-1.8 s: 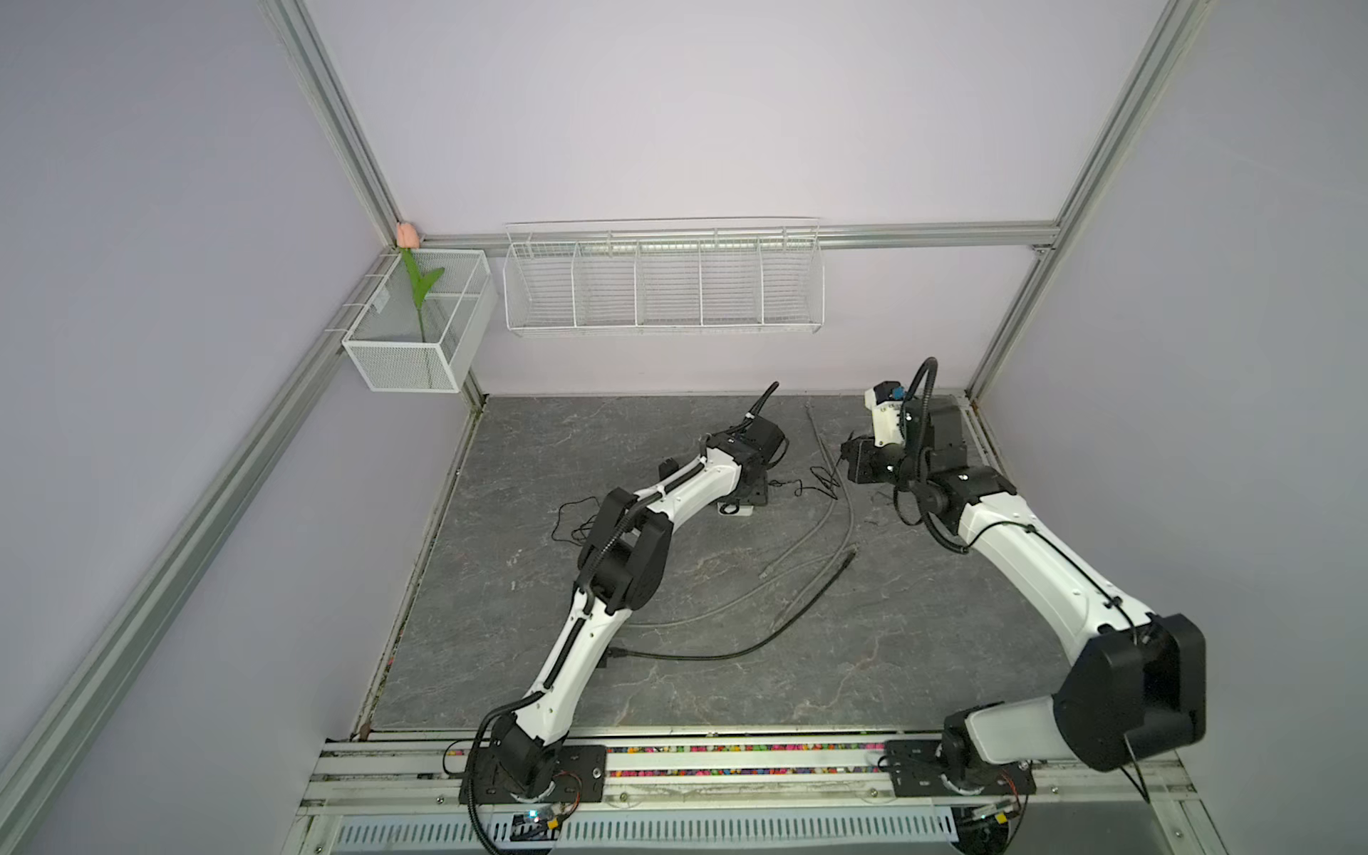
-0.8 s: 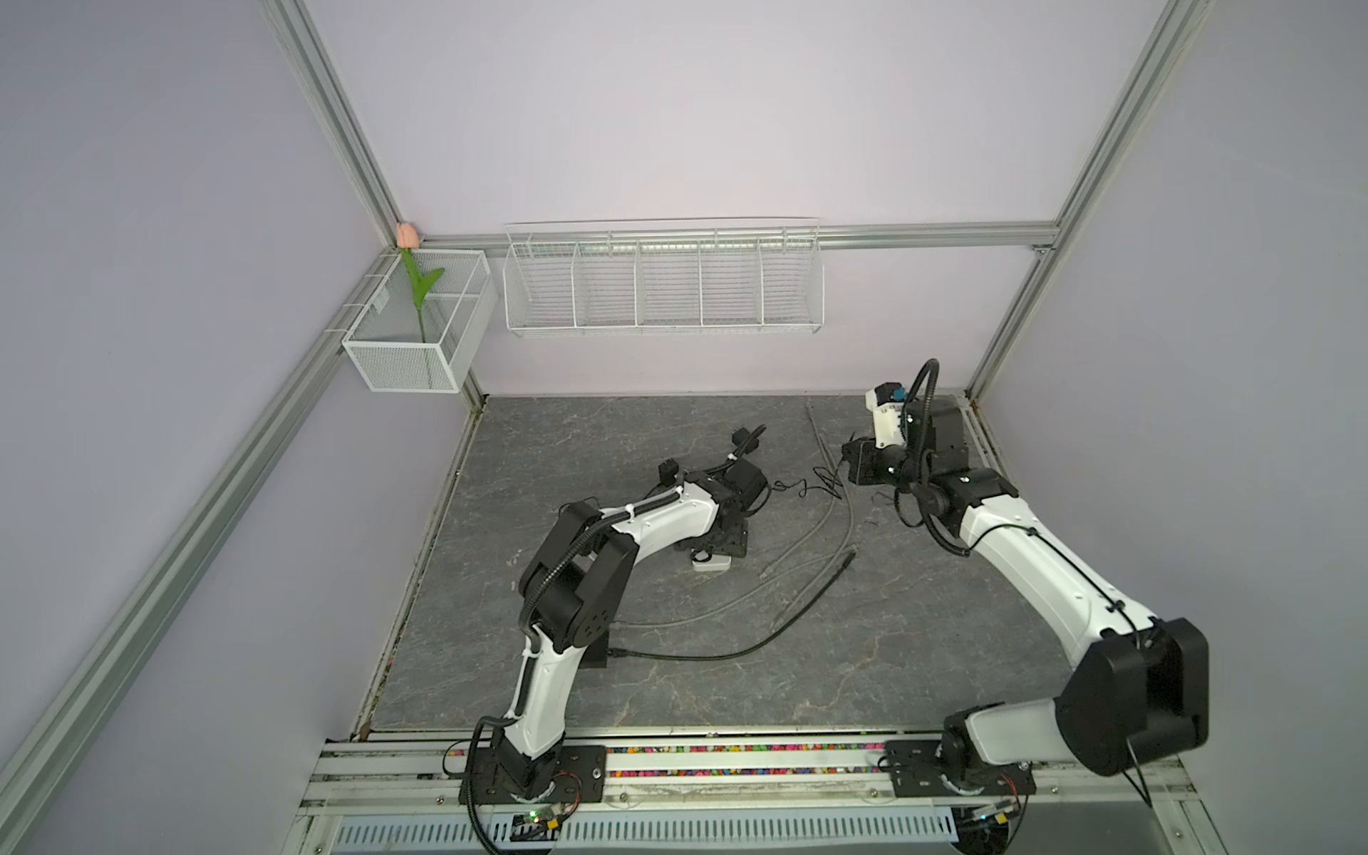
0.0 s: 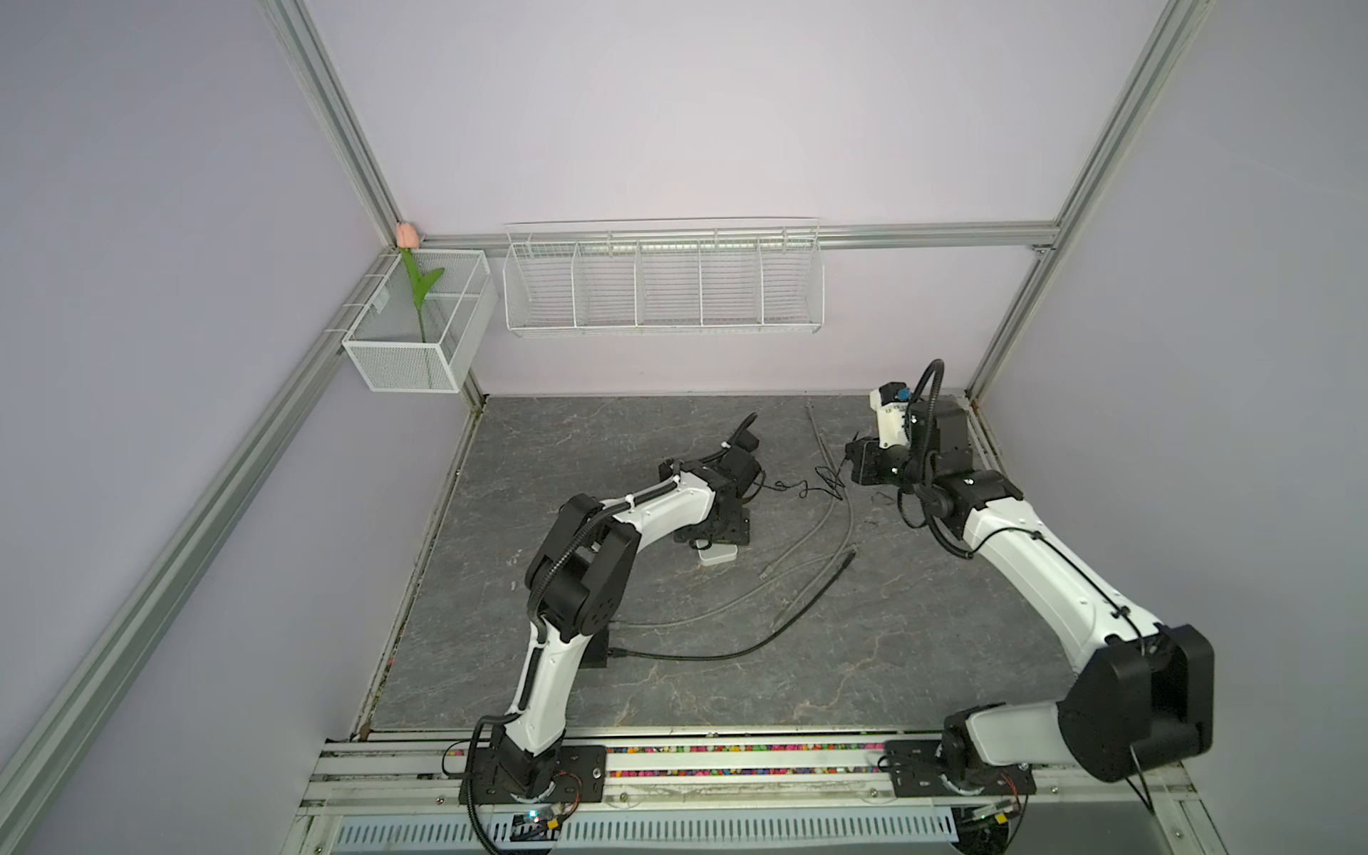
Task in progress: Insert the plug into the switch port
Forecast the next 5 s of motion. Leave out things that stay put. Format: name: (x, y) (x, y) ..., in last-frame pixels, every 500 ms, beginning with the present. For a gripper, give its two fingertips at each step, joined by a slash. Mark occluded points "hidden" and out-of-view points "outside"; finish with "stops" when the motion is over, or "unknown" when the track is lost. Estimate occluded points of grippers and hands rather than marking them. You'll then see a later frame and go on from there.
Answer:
small white network switch: (714, 539) (710, 537) (709, 535) (708, 533) (706, 527) (711, 517) (719, 523) (727, 541) (727, 572) (725, 587) (724, 596)
black power adapter with cord: (787, 472) (787, 472) (787, 472) (787, 472) (787, 472) (781, 472) (766, 471) (756, 470) (748, 482) (738, 492) (734, 497)
left gripper: (695, 541)/(740, 541) (690, 539)/(735, 534) (689, 536)/(733, 532) (687, 533)/(730, 529) (686, 526)/(728, 521) (695, 517)/(733, 509) (713, 528)/(742, 516) (721, 549)/(747, 540) (717, 584)/(743, 579) (713, 605)/(740, 605) (710, 616)/(740, 620)
right gripper: (847, 449)/(847, 457) (847, 449)/(847, 457) (847, 449)/(847, 457) (848, 449)/(848, 457) (843, 448)/(843, 457) (825, 447)/(825, 456) (798, 449)/(798, 457) (779, 452)/(779, 461) (764, 487)/(764, 496) (747, 531)/(747, 540) (737, 551)/(737, 560)

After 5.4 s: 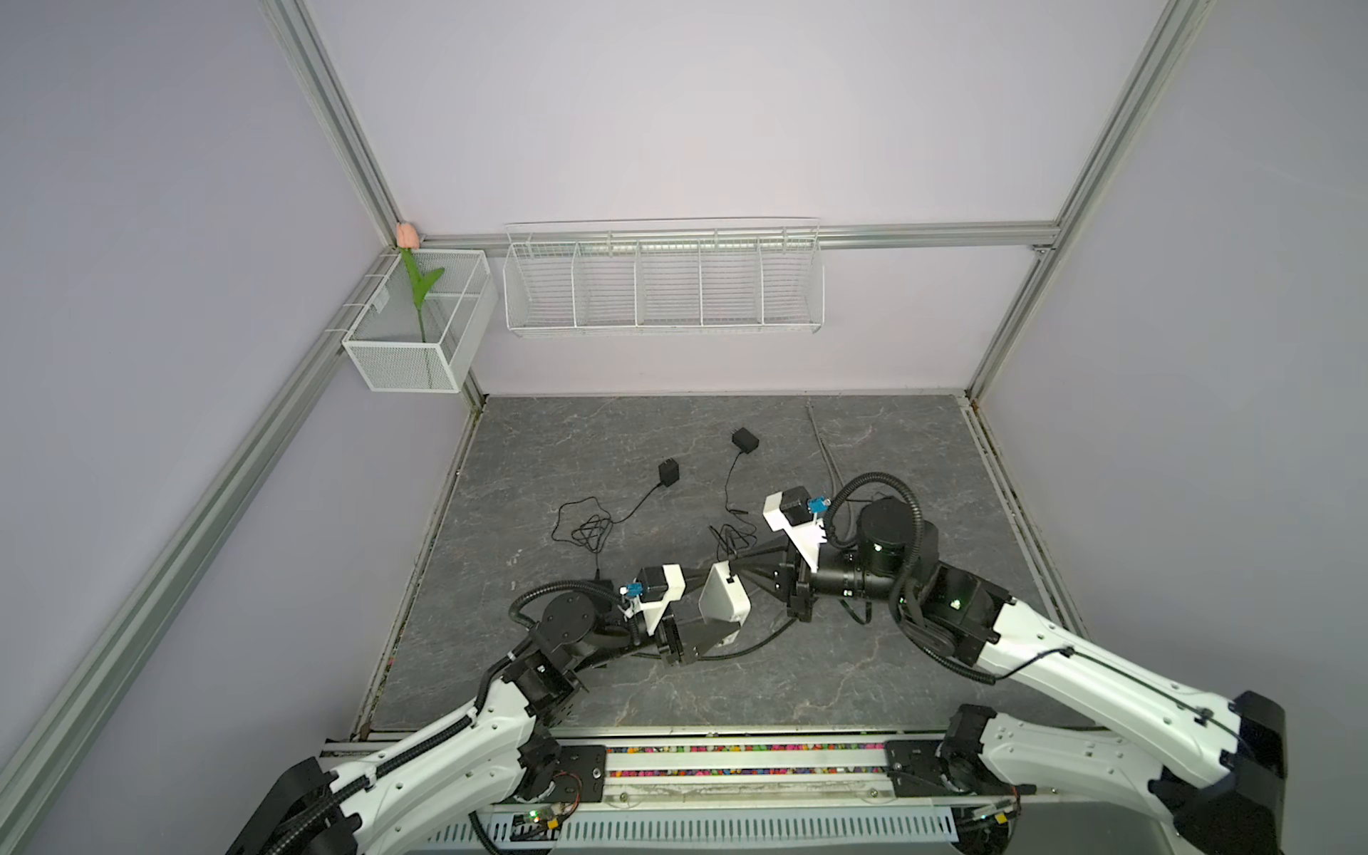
right gripper: (731, 560)/(731, 569) (731, 562)/(731, 571) (727, 562)/(727, 571) (726, 561)/(726, 570) (725, 560)/(725, 569) (721, 561)/(721, 570) (717, 562)/(717, 570) (715, 563)/(715, 571) (713, 564)/(713, 572) stops

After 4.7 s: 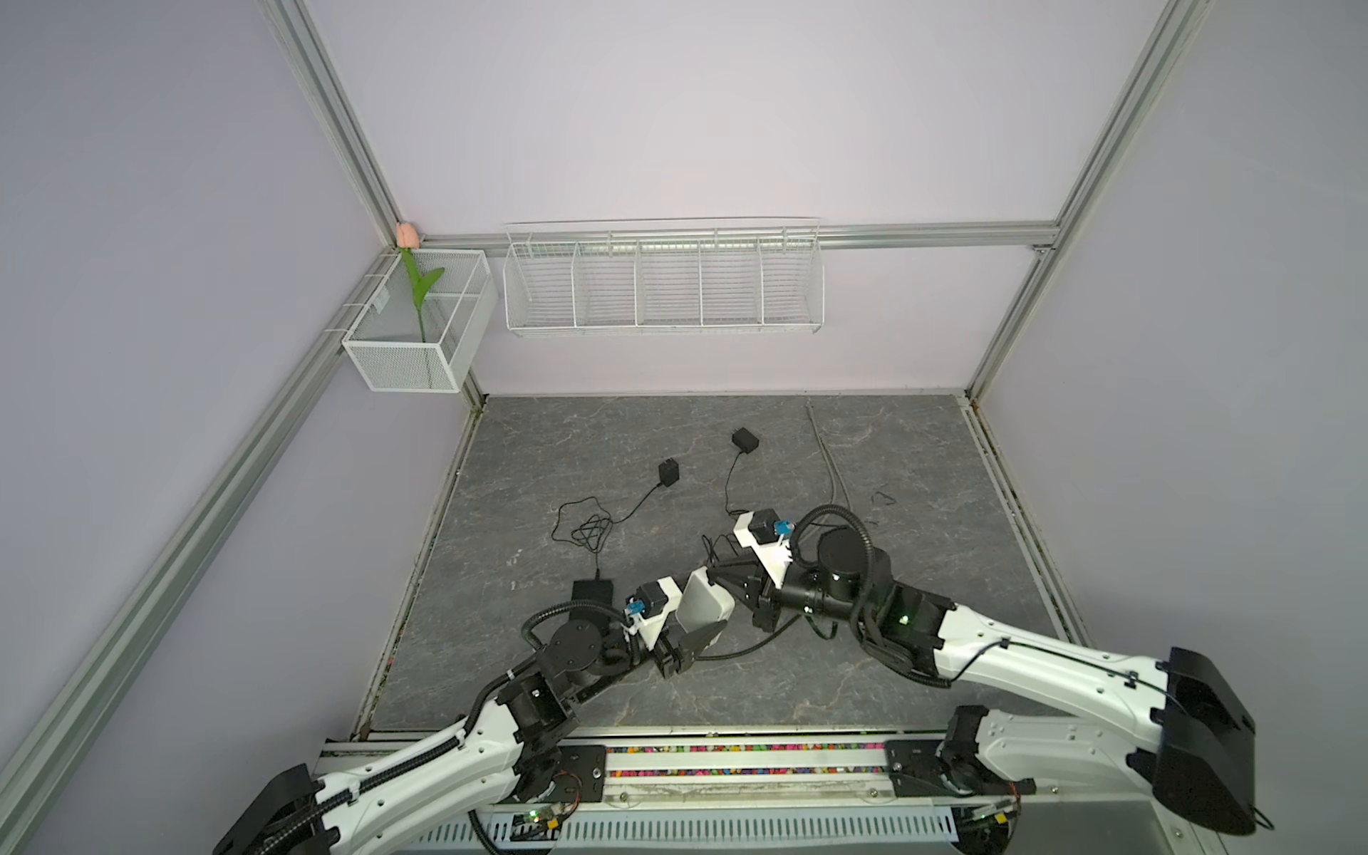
small white network switch: (703, 611) (697, 616) (695, 613) (687, 554) (688, 518) (690, 536) (695, 530) (700, 525) (703, 570) (698, 554) (688, 528)
black power adapter with cord: (729, 502) (727, 502) (727, 502) (724, 488) (726, 479) (725, 479) (725, 477) (725, 473) (723, 472) (719, 466) (711, 455)
left gripper: (690, 622)/(725, 626) (686, 626)/(718, 633) (684, 624)/(716, 631) (672, 558)/(709, 564) (669, 517)/(708, 522) (671, 530)/(712, 534) (676, 526)/(717, 529) (681, 522)/(721, 526) (684, 563)/(724, 569) (679, 547)/(719, 552) (667, 525)/(710, 526)
right gripper: (708, 566)/(708, 575) (703, 573)/(703, 581) (703, 566)/(703, 586) (758, 541)/(751, 572) (779, 545)/(791, 569) (790, 543)/(803, 566) (794, 544)/(806, 567) (800, 541)/(811, 565) (802, 542)/(814, 566) (802, 545)/(816, 568) (784, 559)/(806, 582)

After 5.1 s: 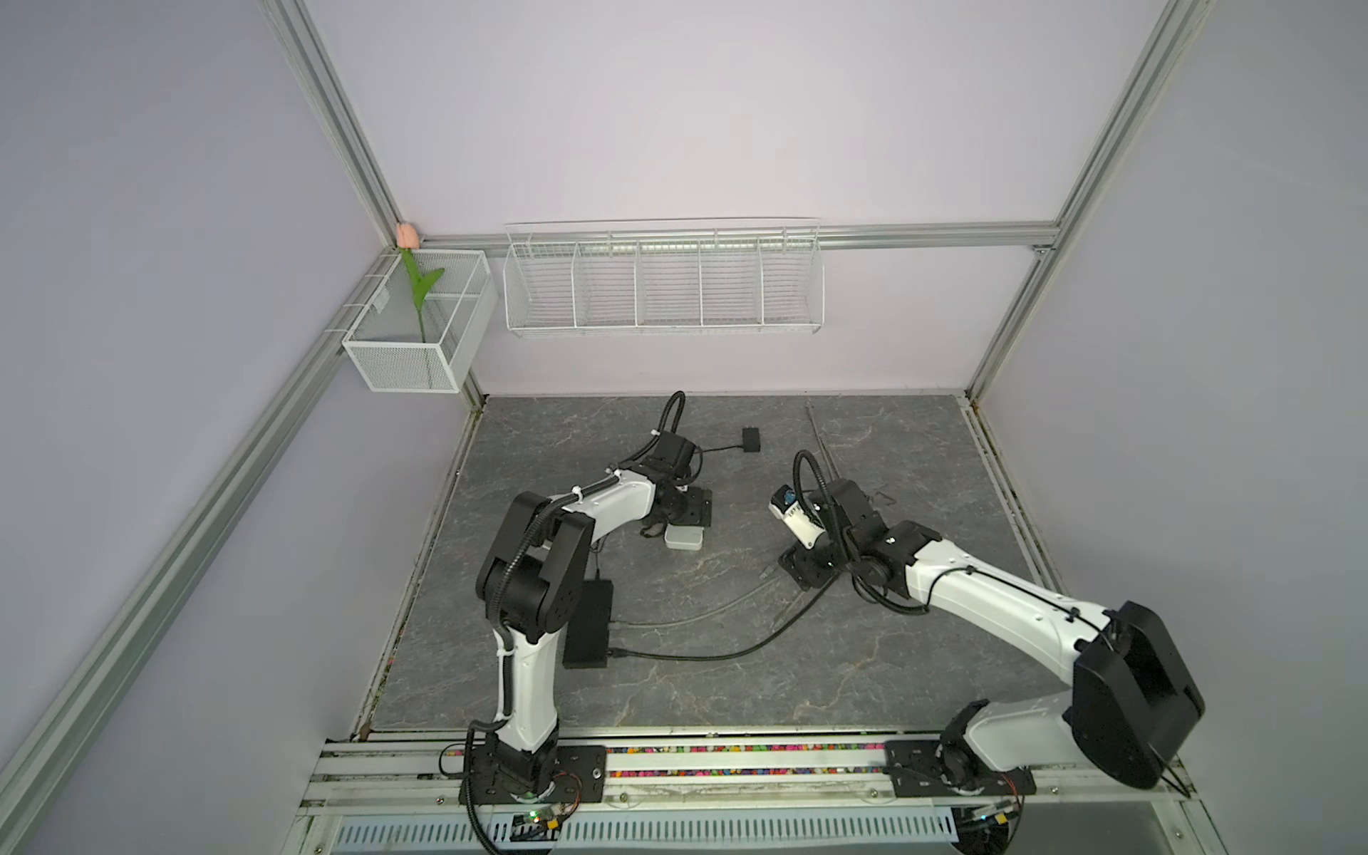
left gripper: (665, 522)/(708, 522) (665, 525)/(697, 525) (665, 528)/(686, 528) (649, 530)/(670, 528) (634, 534)/(655, 528) (627, 534)/(649, 529) (631, 538)/(653, 535) (642, 534)/(662, 534) (659, 513)/(676, 510) (671, 504)/(687, 498) (677, 507)/(693, 497)
right gripper: (780, 562)/(804, 586) (779, 559)/(806, 574) (778, 556)/(808, 562) (778, 568)/(810, 570) (766, 565)/(796, 566) (753, 557)/(775, 559) (748, 548)/(764, 554) (747, 540)/(762, 546) (743, 520)/(758, 527) stops

